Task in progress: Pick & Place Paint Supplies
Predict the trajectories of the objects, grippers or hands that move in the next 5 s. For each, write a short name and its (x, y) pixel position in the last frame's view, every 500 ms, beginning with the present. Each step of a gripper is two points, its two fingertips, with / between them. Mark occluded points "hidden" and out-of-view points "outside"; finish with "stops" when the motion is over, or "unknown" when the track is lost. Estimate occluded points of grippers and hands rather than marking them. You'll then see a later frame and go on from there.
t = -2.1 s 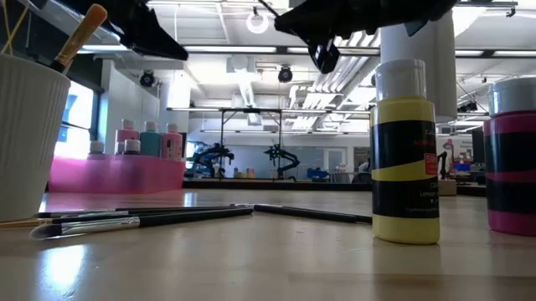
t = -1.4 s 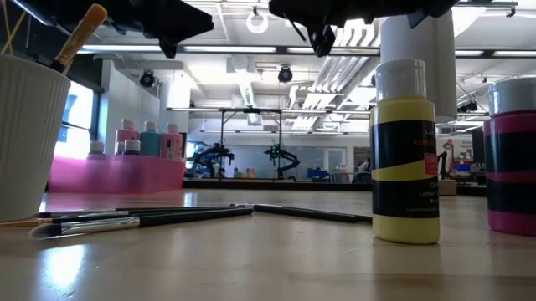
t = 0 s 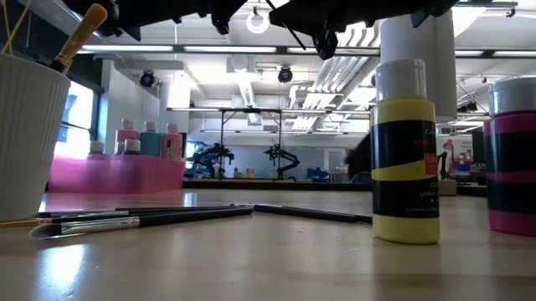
thin black paintbrush: (275, 11) (274, 11) (273, 12) (248, 12) (183, 10) (128, 8) (93, 7) (62, 14) (41, 31) (36, 47) (35, 60)
robot's left gripper: outside outside outside outside outside outside outside outside outside outside (60, 13)/(49, 5)
robot's right gripper: (271, 16)/(271, 16) (271, 18)/(271, 18) (271, 15)/(271, 21) outside/(297, 2) outside/(325, 3) outside/(325, 17) stops

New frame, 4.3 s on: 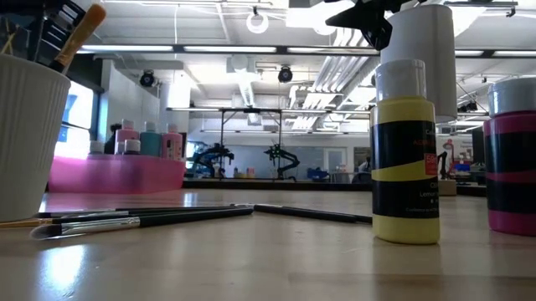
thin black paintbrush: (37, 43) (35, 54) (35, 69) hidden hidden hidden hidden hidden hidden hidden hidden
robot's left gripper: outside (60, 11)/(52, 4) (68, 13)/(53, 2) outside outside outside (129, 0)/outside outside outside stops
robot's right gripper: (325, 0)/(325, 21) (325, 0)/(325, 21) outside/(326, 18) outside/(326, 16) outside outside/(329, 11) (333, 4)/(332, 8) (333, 4)/(332, 7) (333, 4)/(332, 7) (333, 4)/(332, 7) outside

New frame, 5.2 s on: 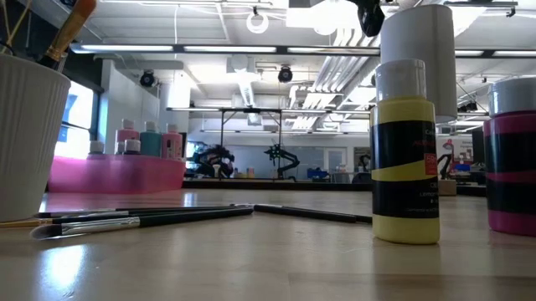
robot's right gripper: outside outside outside (269, 16)/(269, 16) (266, 114)/(266, 114) (243, 136)/(244, 136) (242, 135)/(242, 135) (241, 141)/(241, 141) (254, 180)/(255, 180) (261, 187)/(265, 191) (287, 198)/(287, 198)

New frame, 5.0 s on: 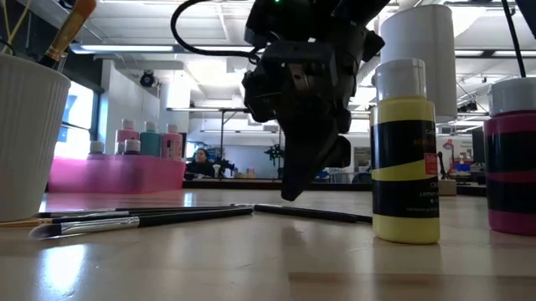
slim black paintbrush: (291, 211) (291, 211) (291, 211) (276, 212) (260, 212) stops
robot's right gripper: (287, 198)/(287, 198) (300, 200)/(301, 201) (313, 213)/(313, 213) (305, 215)/(305, 215) (295, 211)/(295, 211) (267, 182)/(267, 183) (260, 181)/(260, 182) (259, 182)/(262, 184) (262, 191)/(266, 191) (263, 195)/(267, 196) (260, 206)/(264, 205)

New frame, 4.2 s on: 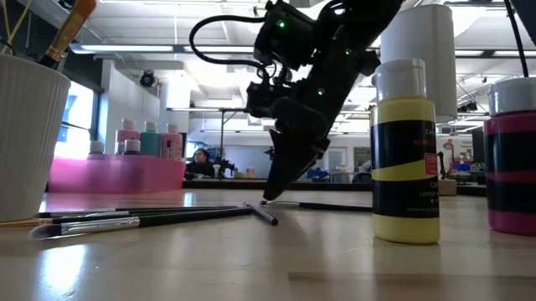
black paintbrush with silver ferrule: (323, 207) (323, 207) (323, 207) (323, 207) (323, 200) (301, 133) (272, 49) (259, 10) (258, 9) (259, 12) (260, 14)
robot's left gripper: outside outside outside outside outside outside outside outside (229, 7)/outside outside outside
robot's right gripper: (265, 196)/(269, 196) (259, 204)/(263, 204) (263, 207)/(267, 207) (266, 209)/(266, 209) (260, 195)/(260, 195) (241, 115)/(241, 115) outside outside outside outside outside

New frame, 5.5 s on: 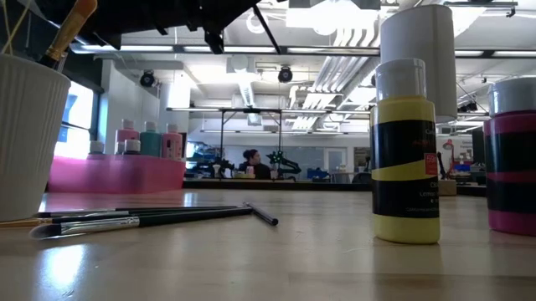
black paintbrush with silver ferrule: (260, 16) (260, 15) (253, 13) (211, 4) hidden (29, 7) (24, 31) (13, 44) (7, 46) (10, 63) (19, 79)
robot's left gripper: outside outside outside outside outside outside outside (31, 31)/(25, 26) (24, 38)/(14, 30) (23, 40)/(12, 31) (46, 46)/(6, 15)

